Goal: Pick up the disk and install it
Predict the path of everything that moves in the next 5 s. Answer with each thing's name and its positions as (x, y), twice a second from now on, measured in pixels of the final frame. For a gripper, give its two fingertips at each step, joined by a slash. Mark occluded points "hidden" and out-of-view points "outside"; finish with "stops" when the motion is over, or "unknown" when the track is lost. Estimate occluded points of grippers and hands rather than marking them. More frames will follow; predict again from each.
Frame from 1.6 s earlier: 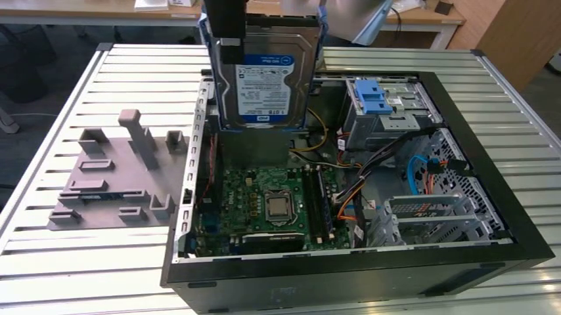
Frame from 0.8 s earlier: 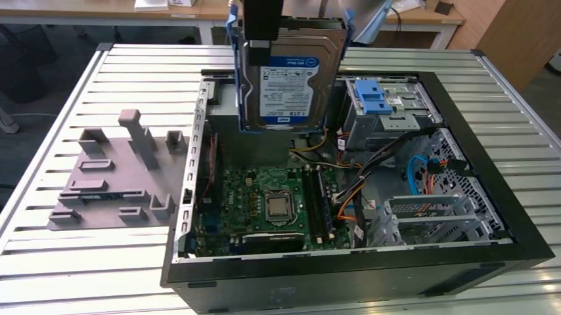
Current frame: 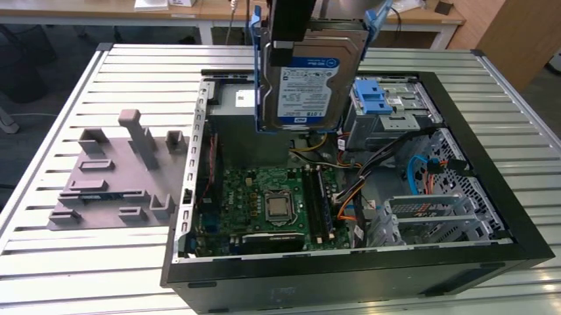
hard disk in blue caddy: (308, 77) (314, 77) (320, 78) (326, 78) (331, 80) (336, 83) (341, 88) (344, 90) (348, 101) (353, 114) (358, 115)
gripper: (279, 48)/(281, 64) (287, 48)/(288, 64) (294, 49)/(296, 65) (299, 49)/(302, 65) (304, 51)/(307, 67) (309, 53)/(312, 70) (312, 58)/(315, 74) (316, 61)/(320, 78) (318, 68)/(322, 86) (321, 83)/(325, 103) (327, 85)/(331, 105)

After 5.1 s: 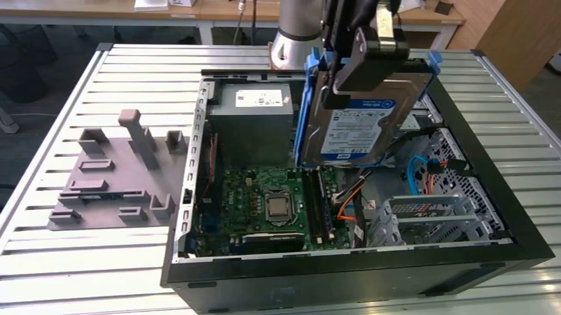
hard disk in blue caddy: (359, 116) (364, 120) (369, 125) (374, 129) (379, 132) (383, 134) (388, 136) (393, 138) (397, 141) (401, 145) (404, 148)
gripper: (329, 85)/(334, 105) (339, 86)/(344, 106) (342, 94)/(347, 114) (344, 99)/(349, 119) (351, 99)/(357, 119) (355, 102)/(361, 122) (357, 107)/(364, 128) (363, 108)/(369, 129) (368, 109)/(375, 130) (371, 115)/(378, 137) (375, 121)/(382, 143)

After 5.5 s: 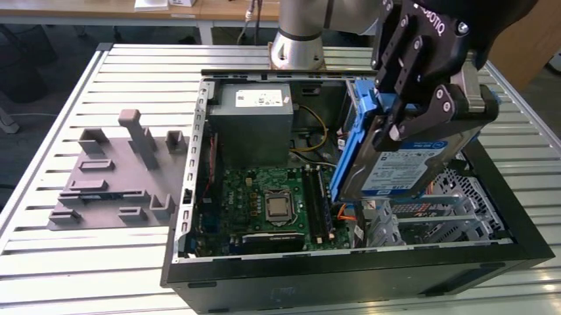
hard disk in blue caddy: (407, 151) (419, 153) (430, 156) (439, 160) (444, 163) (452, 163) (459, 164) (464, 164) (469, 164) (474, 164) (476, 165)
gripper: (377, 123)/(385, 145) (389, 125)/(397, 146) (400, 127)/(409, 149) (406, 134)/(415, 156) (413, 136)/(423, 158) (421, 136)/(431, 158) (426, 137)/(437, 159) (432, 137)/(443, 160) (439, 138)/(450, 160) (444, 138)/(455, 160) (448, 139)/(460, 160)

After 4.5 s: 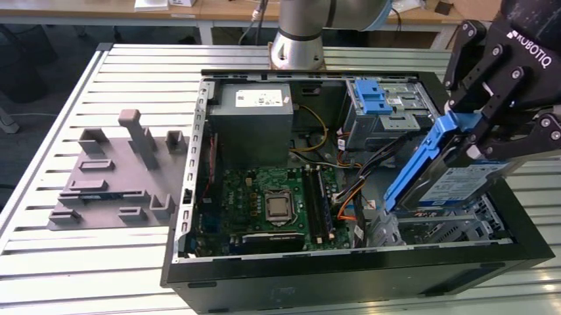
gripper: (444, 138)/(455, 160) (448, 139)/(460, 160) (452, 139)/(464, 161) (455, 140)/(467, 162) (456, 141)/(467, 163) (455, 142)/(467, 164) (454, 143)/(465, 165) (453, 144)/(464, 166) stops

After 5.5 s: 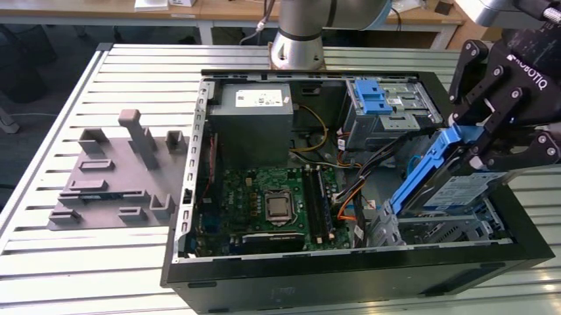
hard disk in blue caddy: (473, 175) (471, 177) (469, 179) (467, 179) (466, 180) (464, 181) (462, 183) (460, 185) (459, 186) (457, 187) (455, 189)
gripper: (448, 148)/(459, 169) (446, 150)/(457, 171) (445, 152)/(455, 173) (443, 154)/(454, 175) (443, 156)/(453, 176) (442, 156)/(452, 177) (441, 157)/(451, 178) (440, 159)/(450, 179) (439, 161)/(449, 181) (437, 163)/(447, 183) (436, 164)/(445, 185)

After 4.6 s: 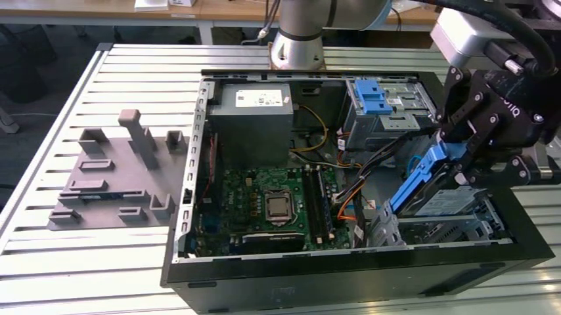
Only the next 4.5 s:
hard disk in blue caddy: (457, 187) (454, 189) (452, 191) (450, 192) (448, 194) (446, 195) (444, 196) (442, 198) (441, 199) (439, 201)
gripper: (437, 163)/(447, 183) (436, 165)/(445, 185) (434, 167)/(443, 187) (433, 169)/(442, 189) (431, 171)/(440, 191) (430, 173)/(439, 193) (428, 174)/(437, 194) (427, 176)/(436, 196) stops

